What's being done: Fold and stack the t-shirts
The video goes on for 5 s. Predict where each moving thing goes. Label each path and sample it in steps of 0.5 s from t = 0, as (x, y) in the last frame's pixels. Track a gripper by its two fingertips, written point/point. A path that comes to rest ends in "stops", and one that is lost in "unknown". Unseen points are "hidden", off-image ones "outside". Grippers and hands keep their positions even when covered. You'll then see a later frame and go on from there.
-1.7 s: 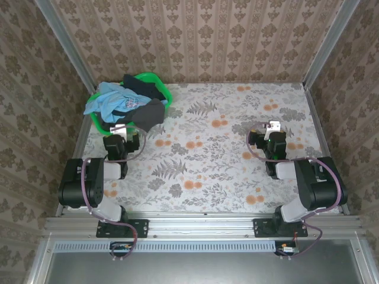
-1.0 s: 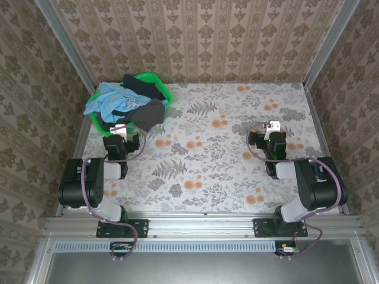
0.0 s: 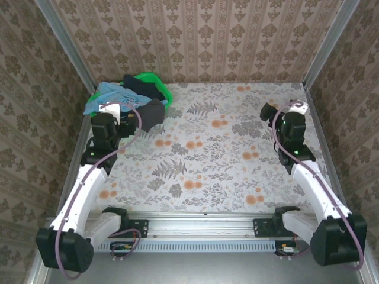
light blue t-shirt: (115, 102) (115, 102) (115, 102) (105, 107) (94, 112) (85, 111) (85, 110) (87, 108) (90, 107) (106, 104) (142, 99)
green laundry basket: (130, 103) (130, 103) (130, 104) (121, 107) (109, 109) (98, 107) stops
dark navy t-shirt: (142, 91) (142, 91) (142, 91) (130, 93) (114, 95) (99, 95) stops
dark grey t-shirt: (140, 116) (140, 116) (140, 116) (134, 116) (126, 115) (115, 110) stops
robot's left gripper: (104, 116)/(128, 116) (112, 125)/(130, 131) (123, 126)/(131, 131) (125, 128)/(128, 130) (123, 128)/(126, 129) (119, 119)/(122, 119) (120, 115)/(125, 116) (98, 104)/(121, 101) (98, 103)/(105, 102) (102, 78)/(102, 78) (120, 54)/(120, 54)
robot's right gripper: (270, 105)/(291, 114) (258, 127)/(276, 136) (259, 133)/(277, 144) (260, 135)/(279, 146) (260, 137)/(278, 148) (260, 137)/(279, 147) (261, 138)/(279, 148) (258, 138)/(277, 147) (255, 140)/(273, 149) (255, 140)/(273, 148) (248, 138)/(264, 144)

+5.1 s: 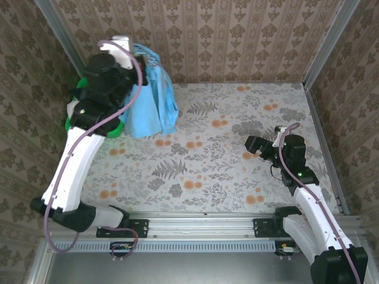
light blue t-shirt: (149, 98) (180, 109) (205, 118) (205, 118) (216, 127) (218, 134) (209, 137) (200, 140) (189, 137) (180, 134) (177, 132)
robot's left gripper: (139, 56)/(140, 56) (167, 102)/(179, 99) (146, 125)/(163, 118) (146, 129)/(163, 123) (142, 119)/(159, 114) (155, 124)/(172, 121) (207, 151)/(217, 155) (182, 129)/(183, 129) (163, 134)/(173, 133) (154, 144)/(162, 143) (150, 115)/(150, 115)
robot's right gripper: (248, 138)/(263, 144) (247, 140)/(262, 145) (206, 151)/(220, 151) (200, 138)/(210, 137) (209, 111)/(210, 111) (244, 126)/(254, 126) (256, 152)/(271, 155) (255, 158)/(255, 158) (218, 137)/(227, 138) (202, 141)/(207, 142) (234, 126)/(234, 126)

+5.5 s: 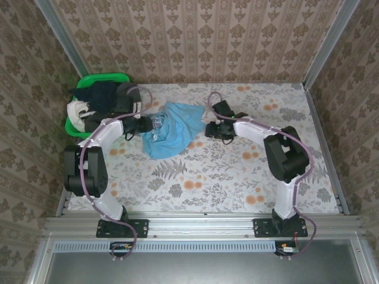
light blue t-shirt: (173, 130) (189, 131) (206, 132) (211, 131) (211, 131) (196, 125) (194, 127) stops
robot's left gripper: (142, 127)/(150, 126) (134, 126)/(146, 124) (141, 130)/(153, 128) (178, 141)/(189, 142) (185, 135)/(185, 135) (156, 111)/(156, 111) (147, 138)/(156, 135) (193, 127)/(210, 137) (205, 137)/(212, 143) (194, 143)/(196, 144) (183, 131)/(183, 131)
robot's right gripper: (208, 133)/(218, 135) (190, 144)/(190, 144) (237, 110)/(247, 112) (226, 154)/(237, 155) (228, 155)/(234, 156) (250, 128)/(252, 129) (240, 140)/(249, 142) (235, 130)/(240, 132) (233, 129)/(239, 133) (226, 127)/(231, 130) (230, 131)/(231, 131)

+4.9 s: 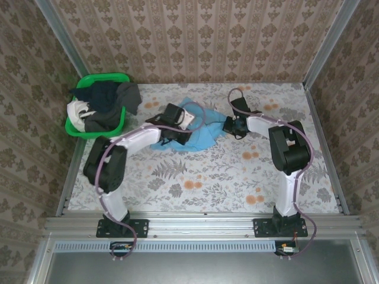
light blue t-shirt: (191, 128) (204, 130) (206, 129) (207, 129) (208, 129) (197, 118) (180, 72) (197, 104) (206, 140) (210, 147) (211, 144)
robot's left gripper: (188, 136)/(188, 136) (192, 135)/(200, 141) (214, 149)/(226, 158) (216, 146)/(222, 149) (197, 133)/(198, 133) (133, 87)/(133, 87) (130, 11)/(130, 11) (134, 103)/(134, 104) (146, 166)/(153, 167) (150, 135)/(161, 135) (165, 115)/(172, 114)
robot's right gripper: (227, 130)/(228, 130) (246, 130)/(247, 130) (254, 137)/(254, 137) (254, 138)/(254, 139) (258, 138)/(259, 138) (255, 107)/(255, 107) (256, 37)/(257, 37) (268, 113)/(268, 113) (257, 159)/(265, 161) (234, 135)/(244, 137) (247, 128)/(256, 132)

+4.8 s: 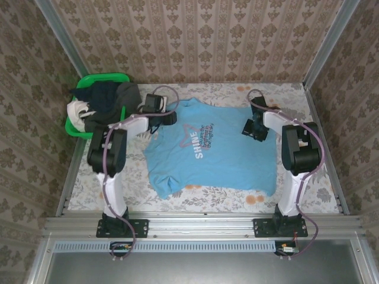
light blue t-shirt: (210, 147) (212, 139) (211, 140) (211, 140) (211, 140) (211, 140) (212, 140) (212, 141) (211, 143) stops
robot's left gripper: (165, 117)/(174, 117) (160, 113)/(167, 112) (167, 111)/(175, 111) (171, 116)/(177, 116) (173, 115)/(179, 115) (173, 115)/(179, 115) (173, 115)/(179, 115) (172, 119)/(178, 118) (169, 125)/(177, 125) (170, 105)/(178, 105) (171, 108)/(174, 109)
robot's right gripper: (246, 134)/(254, 138) (248, 121)/(257, 125) (204, 150)/(212, 148) (180, 186)/(182, 184) (187, 194)/(189, 192) (196, 194)/(202, 188) (199, 187)/(205, 183) (205, 181)/(214, 175) (212, 156)/(222, 156) stops

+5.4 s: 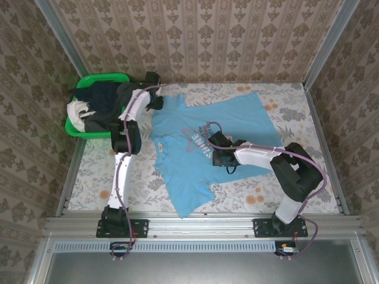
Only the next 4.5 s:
light blue t-shirt: (211, 145) (211, 145) (211, 145) (210, 144) (210, 137) stops
robot's left gripper: (155, 107)/(158, 107) (152, 104)/(161, 105) (158, 127)/(169, 128) (155, 141)/(164, 140) (153, 127)/(163, 126) (148, 157)/(167, 157) (154, 192)/(171, 192) (156, 191)/(164, 191) (158, 190)/(158, 190) (158, 186)/(158, 185)
robot's right gripper: (218, 160)/(228, 160) (220, 160)/(232, 160) (235, 121)/(246, 123) (243, 104)/(250, 108) (257, 109)/(264, 114) (268, 153)/(281, 161) (269, 169)/(278, 176) (272, 159)/(276, 161) (270, 168)/(282, 173) (265, 175)/(272, 182)

